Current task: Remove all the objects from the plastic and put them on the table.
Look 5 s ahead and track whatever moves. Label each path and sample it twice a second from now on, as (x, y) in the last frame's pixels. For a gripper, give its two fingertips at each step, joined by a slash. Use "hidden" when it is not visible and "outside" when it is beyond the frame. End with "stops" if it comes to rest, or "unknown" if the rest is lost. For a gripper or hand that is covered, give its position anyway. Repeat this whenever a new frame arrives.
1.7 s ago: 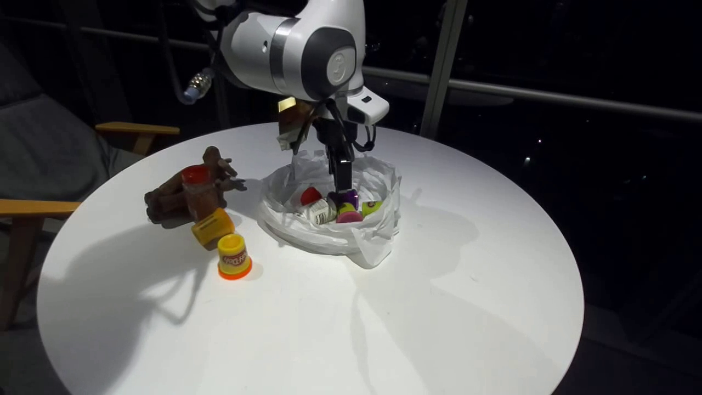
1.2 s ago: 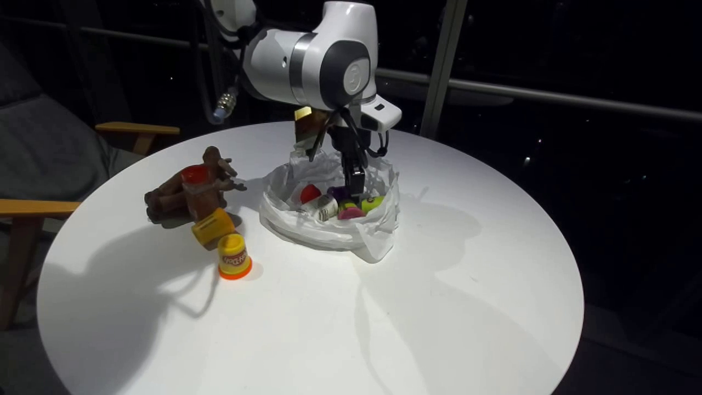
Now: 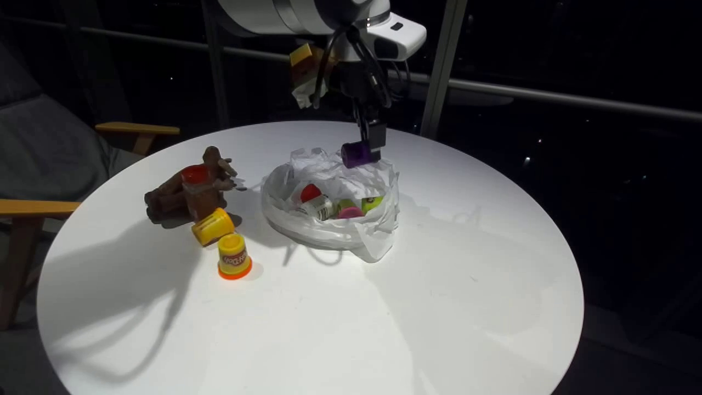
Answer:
purple container: (360, 154) (317, 231) (277, 248) (271, 259) stops
gripper: (375, 159)/(369, 146) (336, 237)/(327, 220) (293, 254)/(287, 236) (288, 267)/(281, 248) (293, 276)/(282, 246) (310, 262)/(295, 224) (334, 172)/(316, 142) (335, 140)/(320, 118) (355, 187)/(347, 164) (365, 202)/(360, 178) (376, 212)/(373, 191)

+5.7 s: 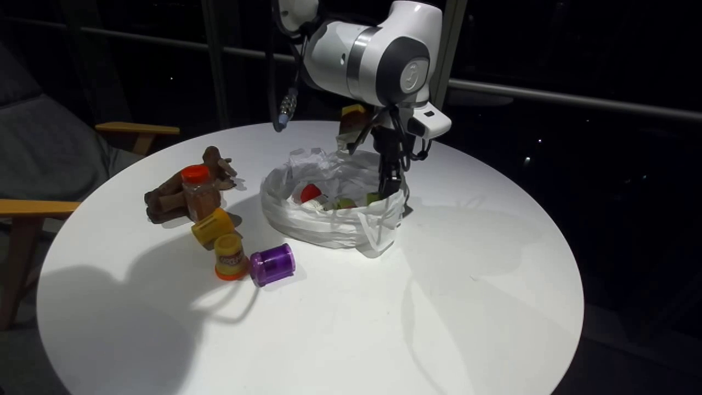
green tub with teal lid: (380, 202) (373, 223) (367, 244) (353, 263) (333, 272) (345, 287) (356, 297) stops
gripper: (385, 210)/(383, 199) (376, 168)/(372, 157) (373, 181)/(365, 170) (363, 275)/(352, 258) (332, 277)/(323, 261) (360, 298)/(348, 280) (375, 306)/(350, 270) (381, 241)/(354, 206) (311, 168)/(297, 140) (331, 163)/(320, 139) (348, 194)/(336, 174)

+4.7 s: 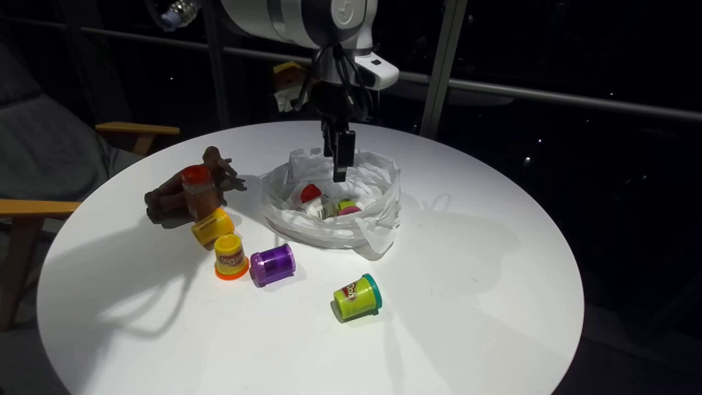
green tub with pink lid: (348, 212) (348, 212) (348, 212) (349, 210) (352, 209) (374, 207) (404, 204) (421, 228) (419, 249) stops
gripper: (340, 180)/(329, 157) (350, 199)/(337, 180) (356, 208)/(343, 190) (364, 219)/(351, 201) (364, 221)/(356, 209) (380, 191)/(371, 180) (419, 178)/(408, 164) (436, 242)/(427, 224) (434, 265)/(425, 246) (440, 264)/(427, 237) (435, 188)/(414, 161)

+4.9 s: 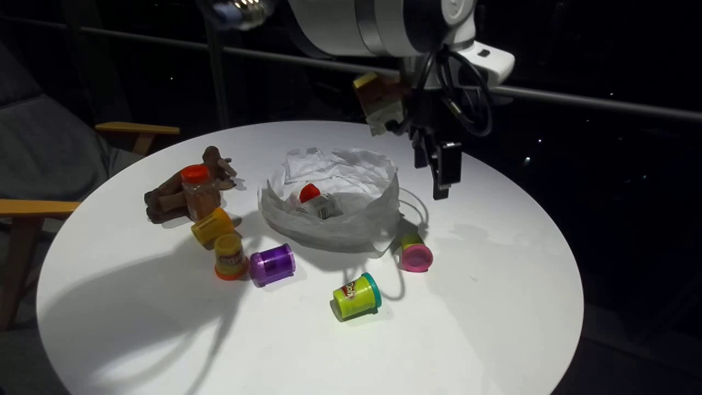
white pill bottle: (317, 208) (317, 208) (317, 209) (316, 209) (313, 211) (307, 213) (302, 215) (299, 216) (299, 216) (303, 217) (310, 217)
red toy strawberry: (309, 194) (309, 194) (309, 194) (309, 195) (305, 196) (298, 198) (292, 199) (290, 200) (290, 200) (292, 201) (298, 204)
white plastic bag: (329, 200) (329, 200) (329, 200) (329, 201) (327, 203) (322, 206) (318, 209) (316, 210) (316, 210) (318, 209) (324, 207)
gripper: (442, 201)/(423, 172) (370, 142)/(344, 128) (352, 178)/(324, 168) (362, 206)/(331, 195) (362, 208)/(330, 197) (353, 206)/(321, 194) (341, 212)/(307, 198) (336, 198)/(299, 184) (326, 213)/(286, 200) (327, 222)/(287, 208) (324, 220)/(306, 214)

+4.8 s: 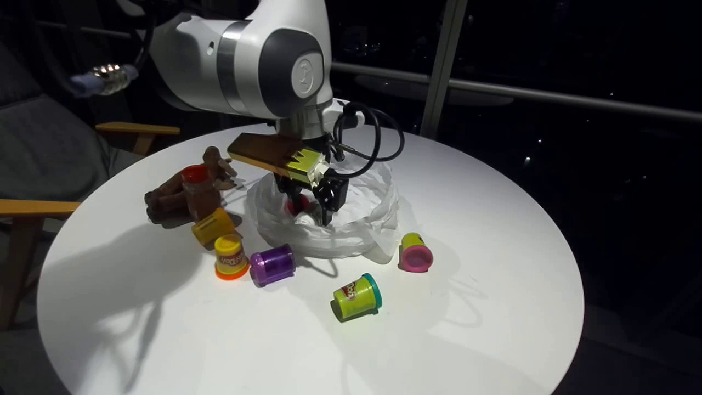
white pill bottle: (308, 217) (313, 217) (324, 187) (318, 181) (304, 238) (291, 272) (279, 305) (271, 304) (264, 298) stops
gripper: (326, 222)/(300, 213) (326, 220)/(308, 214) (338, 191)/(320, 182) (333, 184)/(316, 169) (317, 249)/(302, 229) (281, 298)/(267, 278) (279, 315)/(266, 292) (298, 310)/(272, 263) (328, 189)/(293, 165) (312, 148)/(280, 135) (320, 188)/(290, 176)

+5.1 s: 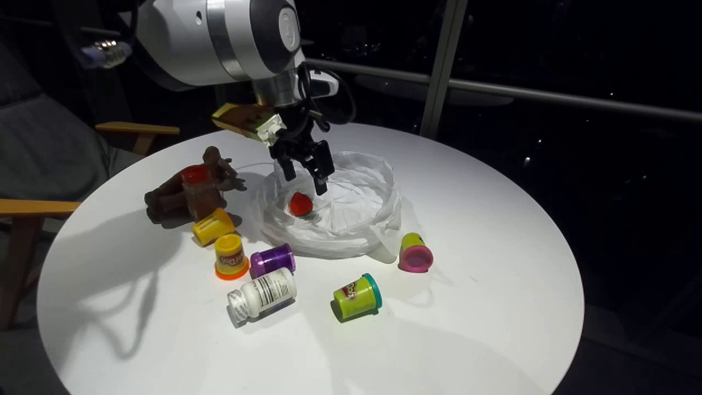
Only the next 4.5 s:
red toy strawberry: (301, 204) (301, 204) (303, 204) (312, 200) (294, 191) (214, 211) (166, 225) (175, 244) (175, 248) (176, 251)
gripper: (321, 192)/(292, 179) (319, 206)/(288, 193) (319, 213)/(294, 202) (320, 204)/(307, 198) (312, 187)/(297, 179) (220, 213)/(204, 204) (165, 226)/(148, 219) (184, 247)/(168, 239) (187, 251)/(169, 243) (189, 236)/(160, 217)

